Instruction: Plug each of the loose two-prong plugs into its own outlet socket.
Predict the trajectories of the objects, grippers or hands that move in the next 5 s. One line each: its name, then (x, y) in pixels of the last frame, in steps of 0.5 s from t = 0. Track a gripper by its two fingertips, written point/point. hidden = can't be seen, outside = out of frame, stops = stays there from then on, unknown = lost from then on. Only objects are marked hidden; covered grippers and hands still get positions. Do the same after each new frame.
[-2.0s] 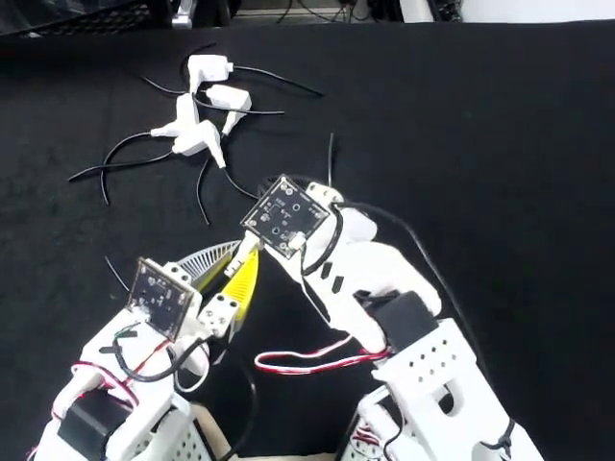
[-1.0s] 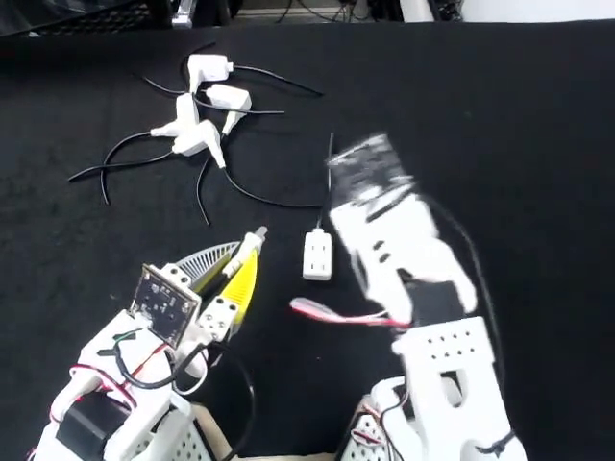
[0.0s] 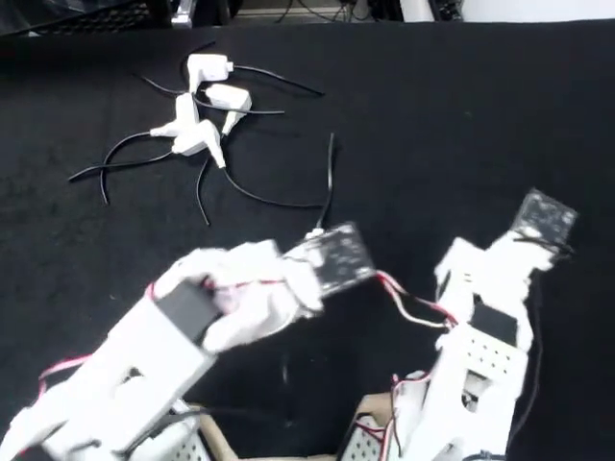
left gripper: (276, 276)/(284, 285) (297, 261)/(301, 273) (309, 248)/(312, 260) (312, 237)/(314, 250) (314, 239)/(316, 252) (320, 251)/(321, 263) stops
right gripper: (491, 246)/(517, 259) (540, 285)/(559, 307) (580, 360)/(588, 386) (610, 413)/(612, 442) outside outside outside outside outside outside outside

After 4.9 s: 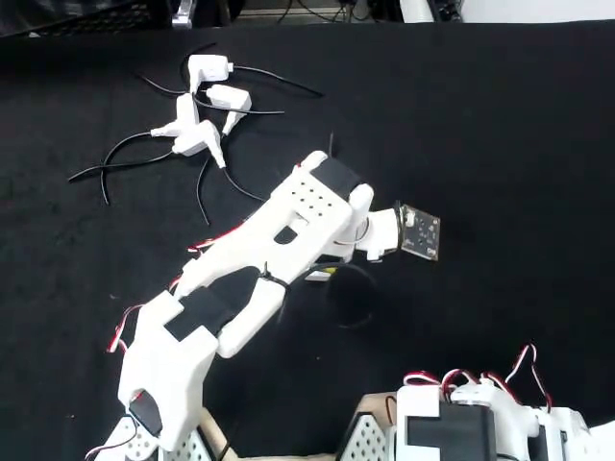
left gripper: (319, 254)/(320, 266) (317, 253)/(318, 265) (318, 252)/(319, 264) (318, 252)/(319, 264) (316, 254)/(317, 266) (316, 256)/(317, 269) (324, 254)/(325, 267) (328, 248)/(331, 270) (340, 229)/(345, 256) (341, 163)/(354, 186) (258, 83)/(282, 93)

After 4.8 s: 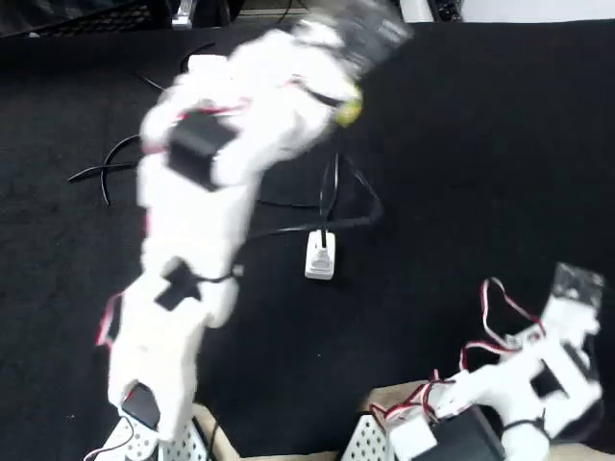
left gripper: (321, 100)/(344, 117) (162, 58)/(188, 56) (96, 103)/(124, 95) (81, 175)/(108, 171) (78, 191)/(105, 187) stops
right gripper: (514, 375)/(551, 386) (459, 316)/(498, 300) (365, 299)/(406, 267) (315, 285)/(358, 253) (301, 265)/(347, 242) (303, 258)/(342, 241) (308, 254)/(336, 243) (306, 262)/(332, 250) (303, 272)/(328, 258) (300, 275)/(324, 261) (297, 277)/(321, 263)

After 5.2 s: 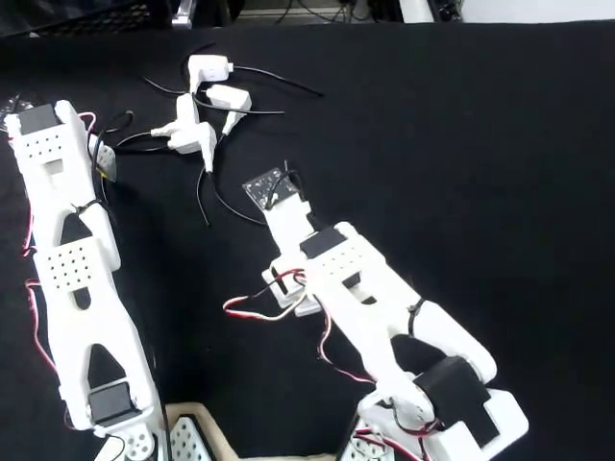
white two-prong plug with black cord: hidden hidden hidden hidden (271, 88) (263, 92) hidden hidden (254, 121) stops
white outlet socket with black cord: hidden hidden hidden hidden (281, 98) (272, 101) hidden hidden (267, 131) stops
left gripper: (78, 192)/(105, 188) (78, 192)/(105, 188) (78, 192)/(105, 188) (78, 192)/(105, 188) (78, 192)/(105, 188) (77, 191)/(104, 187) (74, 176)/(101, 171) (58, 130)/(85, 121) (25, 65)/(51, 51) (0, 98)/(16, 79) (9, 258)/(17, 235)
right gripper: (296, 279)/(320, 264) (302, 276)/(326, 263) (300, 232)/(324, 221) (286, 169)/(311, 160) (271, 104)/(294, 96) (260, 118)/(281, 106) (254, 128)/(281, 107) (287, 82)/(336, 58) (357, 28)/(443, 7) (413, 71)/(547, 62) (439, 187)/(599, 196)

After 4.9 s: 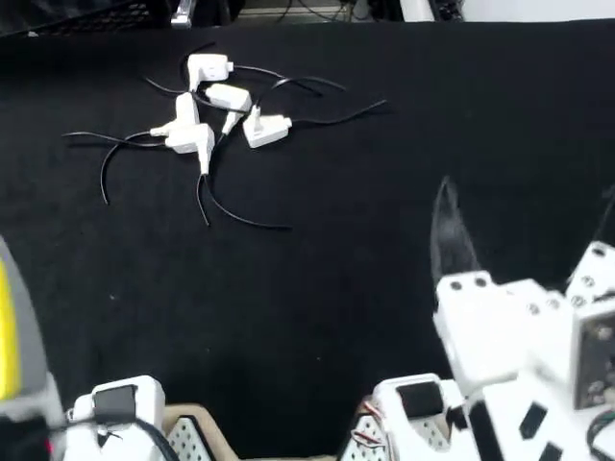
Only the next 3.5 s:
left gripper: (0, 255)/(0, 231) (45, 272)/(84, 251) (87, 263)/(119, 245) (120, 285)/(146, 270) (138, 313)/(163, 302) stops
right gripper: (447, 176)/(613, 187) (407, 233)/(543, 233) (378, 234)/(484, 235) (362, 261)/(439, 257) (368, 298)/(417, 289) (375, 303)/(407, 296) stops

